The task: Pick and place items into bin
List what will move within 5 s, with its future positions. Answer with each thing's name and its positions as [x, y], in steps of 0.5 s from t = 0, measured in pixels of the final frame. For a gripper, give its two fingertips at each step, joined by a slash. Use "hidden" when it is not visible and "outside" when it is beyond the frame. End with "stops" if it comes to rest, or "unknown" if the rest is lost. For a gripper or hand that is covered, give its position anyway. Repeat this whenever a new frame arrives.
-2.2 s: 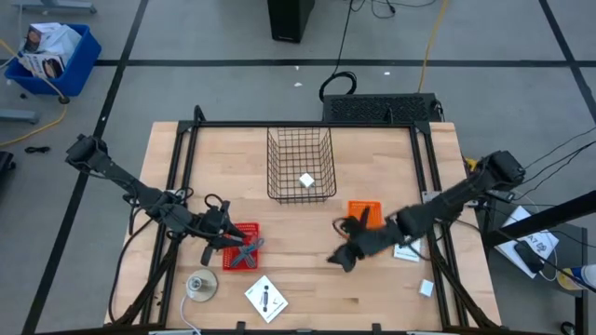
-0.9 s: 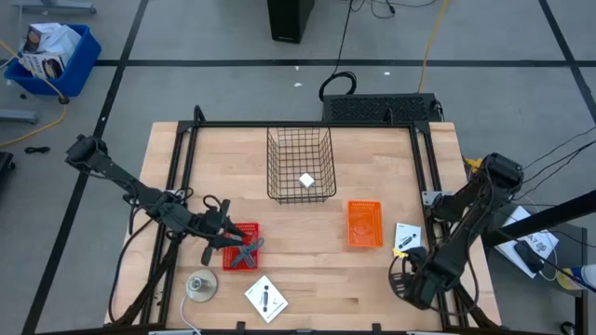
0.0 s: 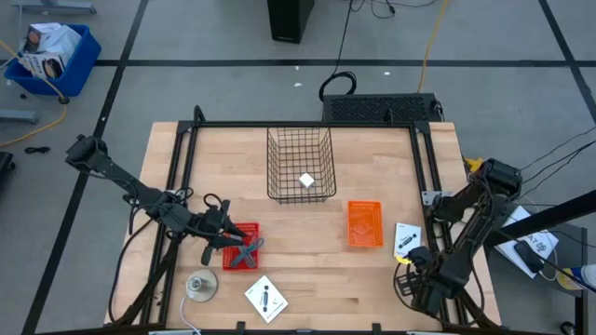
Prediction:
robot's right gripper: [423, 288]/[436, 284] [425, 292]/[437, 286] [412, 284]/[422, 280] [404, 281]/[412, 275] [403, 281]/[410, 275] [416, 290]/[416, 290] [426, 314]/[426, 314] [439, 319]/[439, 319] [434, 318]/[434, 318] [425, 311]/[425, 311] [399, 301]/[399, 301]

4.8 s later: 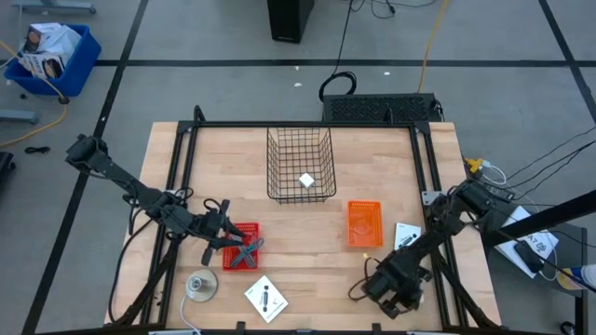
robot's right gripper: [415, 305]/[415, 305] [374, 298]/[374, 298] [351, 301]/[351, 301] [341, 298]/[341, 298] [329, 296]/[333, 292] [314, 295]/[322, 287] [330, 298]/[339, 290] [369, 268]/[382, 258] [380, 258]/[393, 246] [384, 260]/[396, 249] [383, 263]/[396, 254]

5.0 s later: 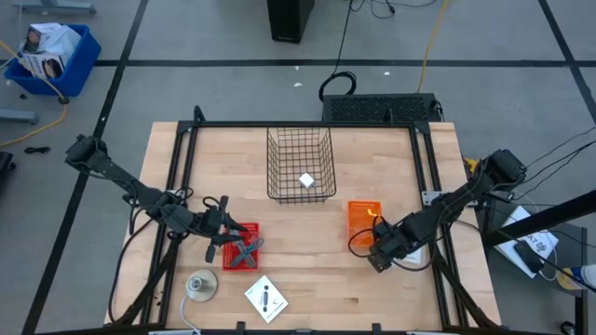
small white cube box: hidden [387, 267] hidden hidden hidden hidden hidden [332, 207] [318, 165] [305, 160] hidden
robot's right gripper: [383, 263]/[396, 254] [374, 261]/[387, 253] [382, 264]/[392, 255] [382, 268]/[393, 259] [382, 270]/[393, 262] [384, 268]/[390, 263] [367, 258]/[373, 254] [323, 207]/[326, 201] [313, 166]/[317, 160] [297, 164]/[302, 158] [300, 157]/[306, 152]

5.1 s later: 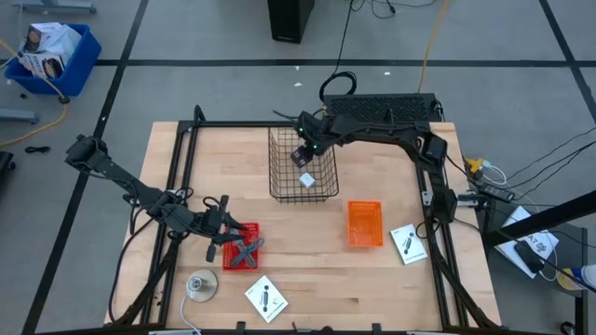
flat white product box: [408, 244] [408, 244] [408, 244] [408, 244] [408, 244] [407, 244] [405, 248] [402, 251] [363, 269] [351, 270] [349, 271]
robot's left gripper: [249, 231]/[248, 238] [249, 231]/[248, 238] [249, 231]/[248, 238] [249, 233]/[247, 240] [249, 233]/[248, 239] [249, 233]/[248, 239] [249, 233]/[248, 239] [249, 233]/[248, 239] [248, 238]/[246, 244] [257, 245]/[255, 251] [282, 265]/[282, 265]
robot's right gripper: [301, 157]/[308, 153] [298, 160]/[305, 155] [297, 168]/[303, 161] [327, 213]/[333, 205] [359, 248]/[360, 248] [398, 254]/[398, 254] [413, 252]/[413, 252] [398, 272]/[398, 272] [364, 280]/[364, 280] [346, 283]/[346, 283] [340, 290]/[340, 290]

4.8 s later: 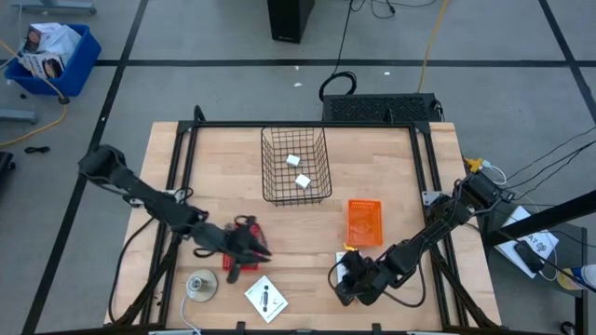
robot's left gripper: [273, 256]/[271, 261] [293, 257]/[292, 258] [300, 260]/[300, 260] [315, 266]/[315, 267] [332, 274]/[332, 274] [340, 268]/[339, 268] [341, 268]/[341, 268] [339, 266]/[339, 266] [337, 265]/[337, 265] [332, 263]/[332, 263] [330, 266]/[330, 266]
robot's right gripper: [338, 286]/[338, 286] [351, 305]/[351, 305] [357, 300]/[357, 300] [368, 286]/[368, 286] [369, 281]/[369, 281] [369, 280]/[369, 280] [364, 279]/[364, 279] [365, 278]/[365, 278] [367, 288]/[372, 286] [358, 283]/[366, 283] [354, 276]/[361, 275]

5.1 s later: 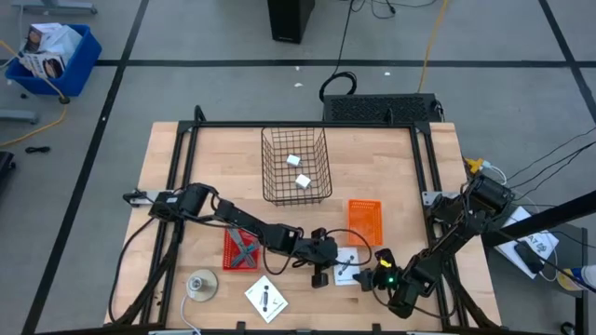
flat white product box: [346, 266] [341, 272] [342, 276] [334, 283] [332, 286] [333, 287] [330, 286] [327, 283] [325, 280] [328, 276] [330, 272]
robot's left gripper: [329, 266]/[329, 266] [329, 268]/[329, 268] [333, 272]/[333, 272] [328, 278]/[328, 278] [317, 279]/[317, 279] [320, 275]/[320, 276] [320, 283]/[320, 283] [319, 280]/[319, 280] [323, 277]/[322, 277] [323, 274]/[323, 275] [321, 269]/[321, 270]
robot's right gripper: [352, 273]/[358, 272] [342, 278]/[346, 275] [335, 278]/[340, 274] [347, 291]/[349, 289] [350, 292]/[350, 291] [347, 288]/[347, 288] [346, 285]/[346, 285] [338, 282]/[338, 282] [333, 280]/[333, 280] [325, 274]/[325, 274] [322, 267]/[322, 267]

